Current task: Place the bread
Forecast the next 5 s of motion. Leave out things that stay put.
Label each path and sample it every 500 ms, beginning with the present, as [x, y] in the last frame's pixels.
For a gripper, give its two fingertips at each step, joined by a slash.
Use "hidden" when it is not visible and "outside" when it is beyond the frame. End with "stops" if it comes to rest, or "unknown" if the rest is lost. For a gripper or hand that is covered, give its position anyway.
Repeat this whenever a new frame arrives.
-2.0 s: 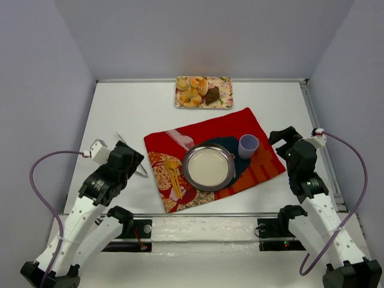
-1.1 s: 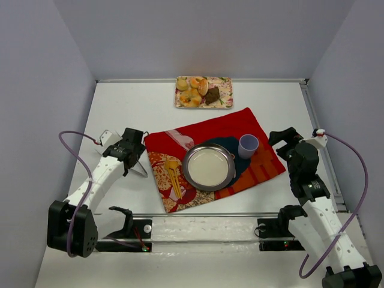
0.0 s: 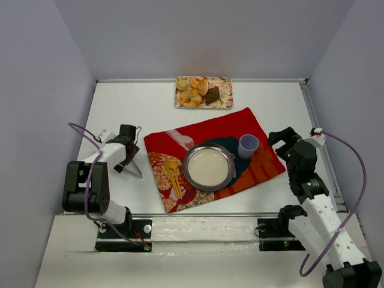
metal tongs: [122, 155] [139, 142] [167, 120] [187, 106] [188, 106] [190, 105] [190, 107] [190, 105] [189, 101] [184, 97] [194, 140]
round golden twisted bread: [191, 98] [191, 98] [191, 98] hidden hidden hidden hidden hidden hidden [181, 80] [197, 122]
orange oval bun: [203, 87] [203, 87] [203, 87] [203, 87] [203, 87] hidden hidden hidden hidden [200, 85] [191, 89]
robot's left gripper: [118, 168]/[130, 154] [125, 159]/[132, 152] [162, 123]/[170, 120] [187, 107]/[195, 109] [183, 108]/[193, 112] [184, 108]/[195, 112] [184, 111]/[194, 115] [185, 110]/[195, 114] [186, 109]/[194, 112] [176, 90]/[184, 92] [195, 147]/[203, 149]

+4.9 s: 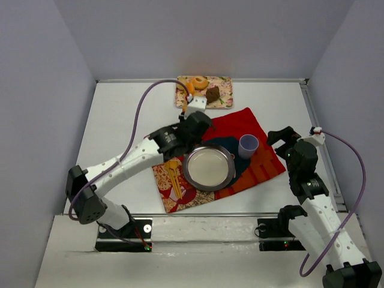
metal tongs: [190, 128] [205, 178] [205, 179] [198, 136] [204, 92] [203, 90] [204, 98] [203, 105] [203, 100] [197, 107] [187, 155]
round golden twisted bread: [193, 109] [210, 161] stops
brown chocolate croissant: [212, 95] [212, 95] [212, 95] [212, 95] [212, 95] [212, 95] [212, 95] [213, 94] [212, 87] [208, 90] [199, 135]
robot's left gripper: [188, 130]/[196, 131] [198, 187]/[205, 190] [199, 184]/[214, 189] [194, 152]/[208, 153] [201, 95]/[211, 96] [197, 94]/[208, 98] [196, 103]/[208, 108] [198, 110]/[206, 113] [199, 103]/[208, 106] [194, 104]/[204, 106] [182, 158]/[193, 159]

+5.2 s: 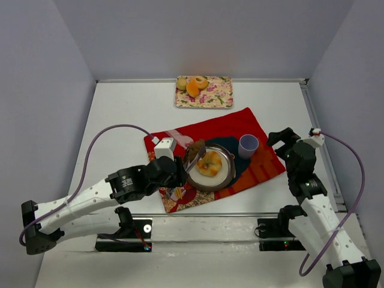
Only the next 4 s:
metal tongs: [183, 171] [186, 181] [186, 182] [182, 168] [153, 141] [124, 132] [121, 139] stops
brown chocolate croissant: [196, 151] [197, 161] [199, 164] stops
robot's left gripper: [178, 174]/[188, 175] [180, 184]/[191, 185] [178, 185]/[193, 187] [175, 170]/[190, 171] [150, 135]/[163, 130] [115, 138]/[128, 131] [110, 146]/[126, 139] [105, 126]/[123, 113] unknown

